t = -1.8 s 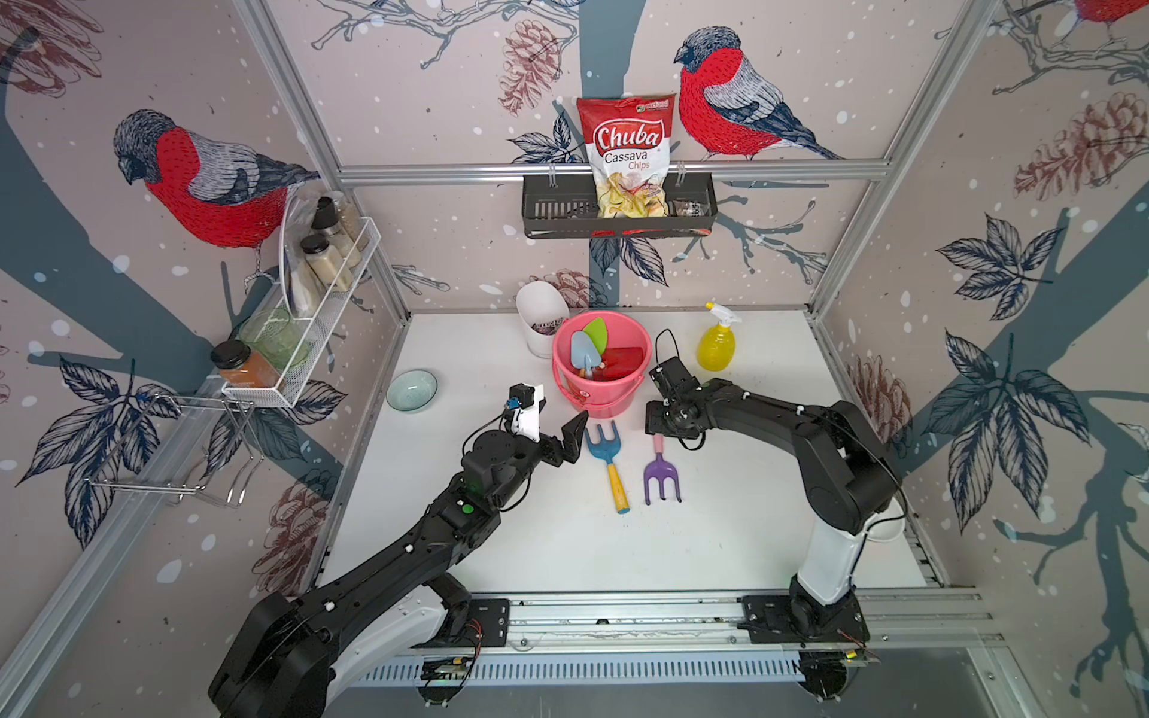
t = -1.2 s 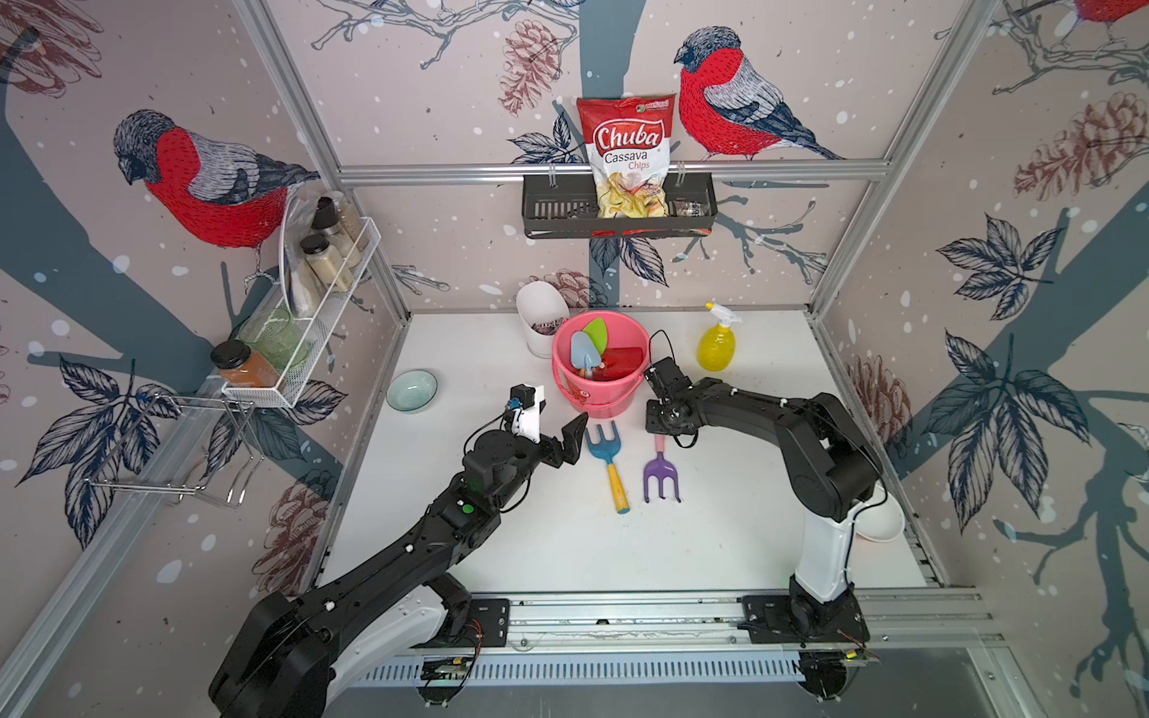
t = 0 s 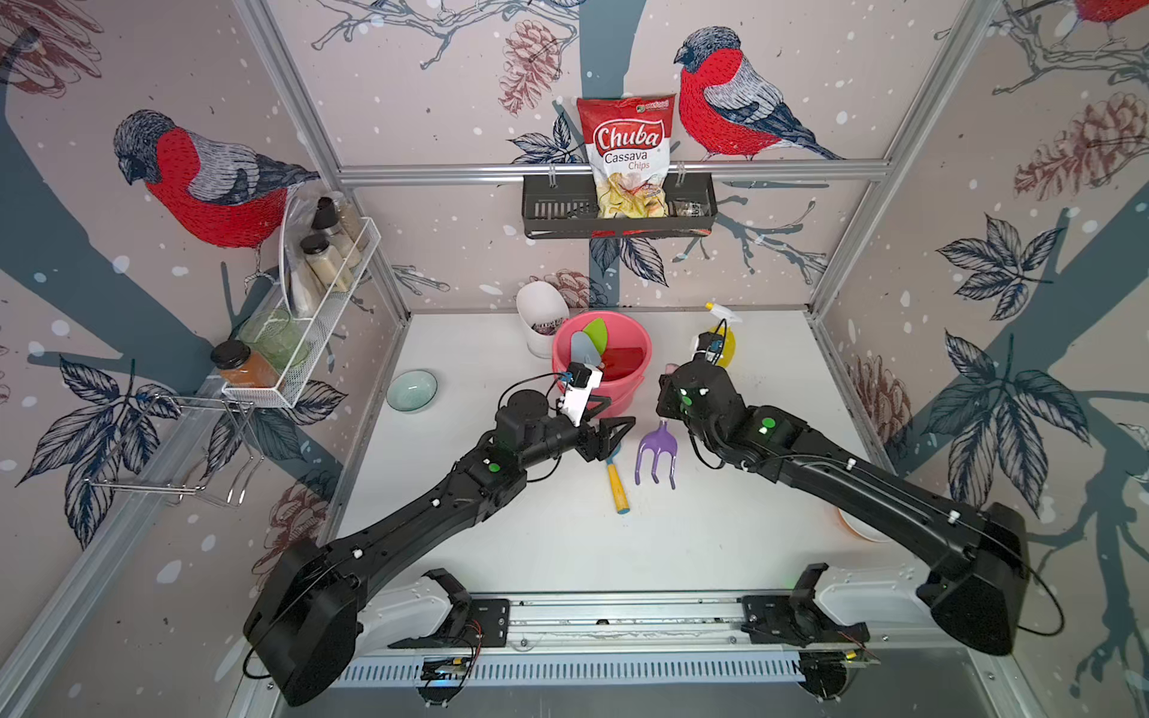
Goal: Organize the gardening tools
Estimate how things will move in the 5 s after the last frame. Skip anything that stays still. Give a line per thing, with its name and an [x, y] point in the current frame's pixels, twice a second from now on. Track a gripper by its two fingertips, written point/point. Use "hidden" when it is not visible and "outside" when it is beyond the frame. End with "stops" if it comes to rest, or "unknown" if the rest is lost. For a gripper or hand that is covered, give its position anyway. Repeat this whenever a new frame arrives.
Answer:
purple garden fork with pink handle: [661, 434] [668, 420] [666, 421] [664, 423] [661, 427] [657, 432] [654, 438] [654, 449] [656, 467] [652, 476] [650, 481]
robot's left gripper: [611, 401]/[634, 420] [632, 429]/[645, 446] [646, 437]/[653, 448] [656, 440]/[657, 441] [649, 437]/[651, 439] [632, 455]/[634, 457] [626, 463]/[628, 465] [625, 473]/[627, 475] [630, 487]/[631, 489] stops
robot's right gripper: [665, 379]/[674, 381] [675, 364]/[685, 367] [674, 364]/[684, 367] [676, 366]/[686, 368] [686, 372]/[735, 384] [689, 420]/[744, 398] [692, 455]/[721, 417] [696, 453]/[711, 419] [681, 465]/[690, 432] [683, 461]/[690, 435] [682, 454]/[684, 443]

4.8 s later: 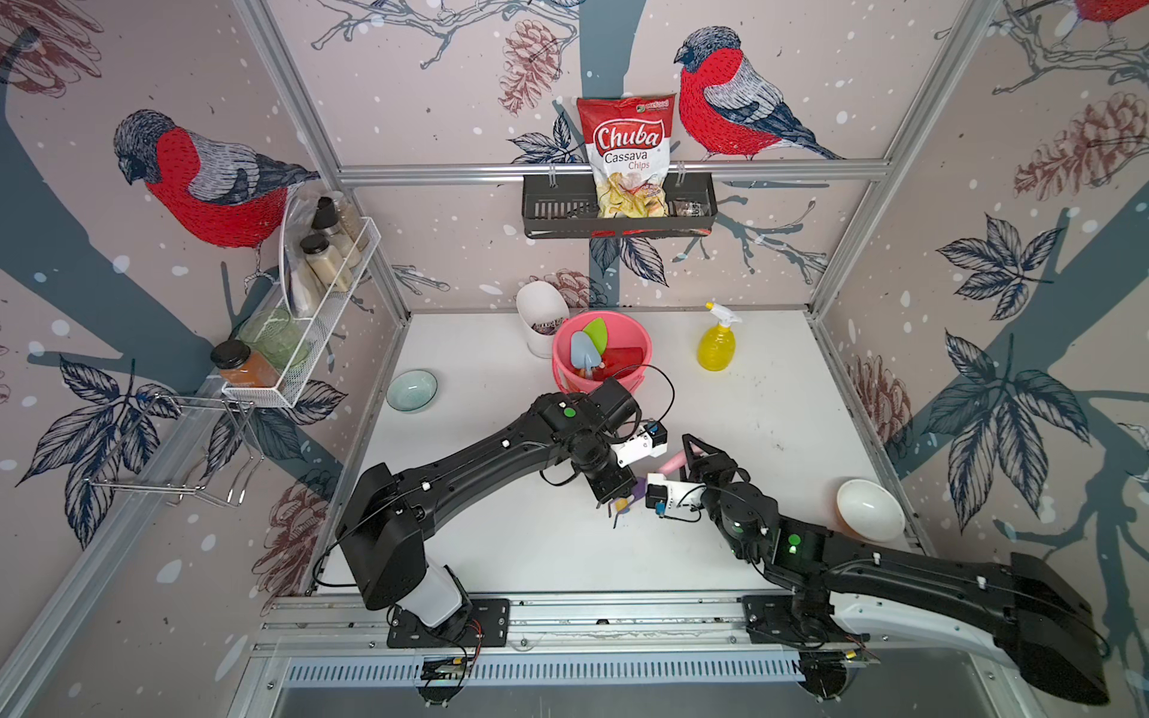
purple garden fork with pink handle: [650, 481] [650, 481] [652, 470] [644, 418] [636, 365] [628, 312] [622, 310] [610, 340] [598, 358] stops
robot's left gripper: [628, 493]/[629, 495] [629, 488]/[630, 491] [623, 453]/[638, 482] [559, 387]/[597, 416] [533, 388]/[576, 406] [542, 394]/[582, 407] [543, 397]/[583, 409] [544, 399]/[583, 412] [570, 420]/[608, 430] [597, 449]/[631, 449] [602, 465]/[633, 461]
robot's right gripper: [682, 452]/[686, 436] [683, 456]/[683, 451] [684, 452]/[686, 443] [682, 427]/[687, 418] [645, 360]/[656, 353] [622, 332]/[632, 329] [610, 332]/[620, 329] [591, 335]/[634, 325] [612, 326]/[658, 322] [665, 340]/[715, 342] [697, 356]/[745, 363]

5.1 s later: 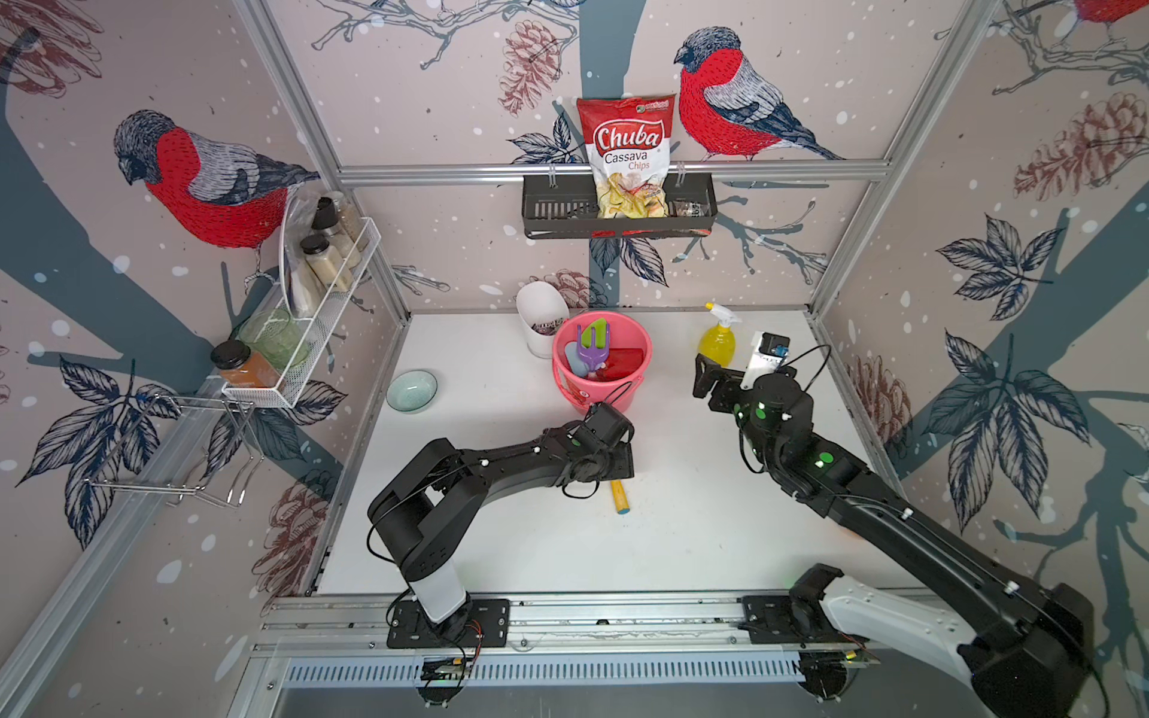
blue garden rake with yellow handle: [610, 465] [610, 465] [614, 465] [618, 467] [639, 458] [638, 360] [602, 302] [605, 311] [609, 324] [617, 347] [616, 352]
robot's left gripper: [603, 467]/[632, 463] [607, 470]/[631, 468] [610, 476]/[629, 475] [616, 477]/[623, 477] [639, 467]/[647, 469] [628, 378]/[637, 381] [598, 326]/[607, 328] [599, 333]/[607, 336] [604, 340]/[612, 342] [591, 336]/[624, 347] [556, 348]/[600, 361]
robot's right gripper: [700, 356]/[748, 365] [710, 361]/[757, 371] [715, 364]/[761, 375] [721, 365]/[766, 377] [726, 365]/[771, 378] [728, 368]/[772, 381] [727, 369]/[771, 382] [724, 369]/[768, 382] [723, 372]/[766, 385] [722, 373]/[765, 386] [732, 379]/[778, 391]

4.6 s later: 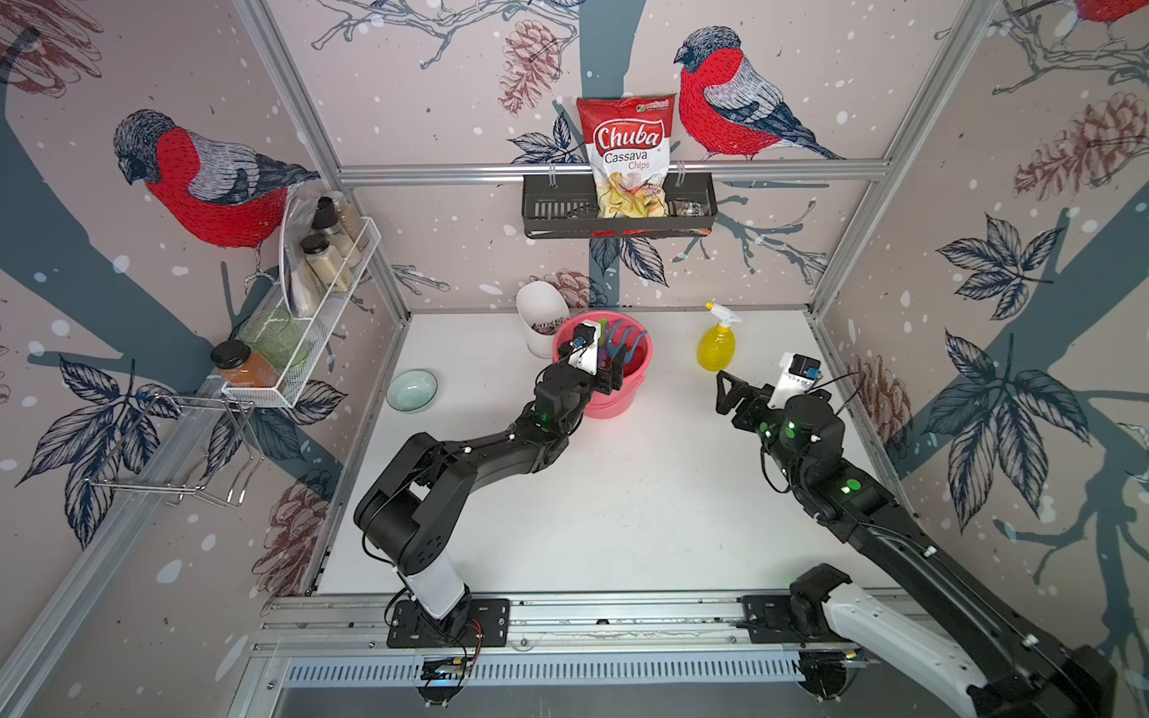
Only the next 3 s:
robot's left gripper: [589, 334]/[625, 346] [546, 355]/[592, 366] [478, 396]/[526, 395] [445, 399]/[491, 395] [444, 408]/[487, 404] [445, 410]/[489, 407] [434, 413]/[477, 404]
robot's right gripper: [722, 374]/[764, 386] [736, 380]/[782, 392] [751, 383]/[799, 397] [782, 395]/[831, 415] [791, 412]/[839, 433] [771, 405]/[818, 419] [774, 395]/[821, 411]

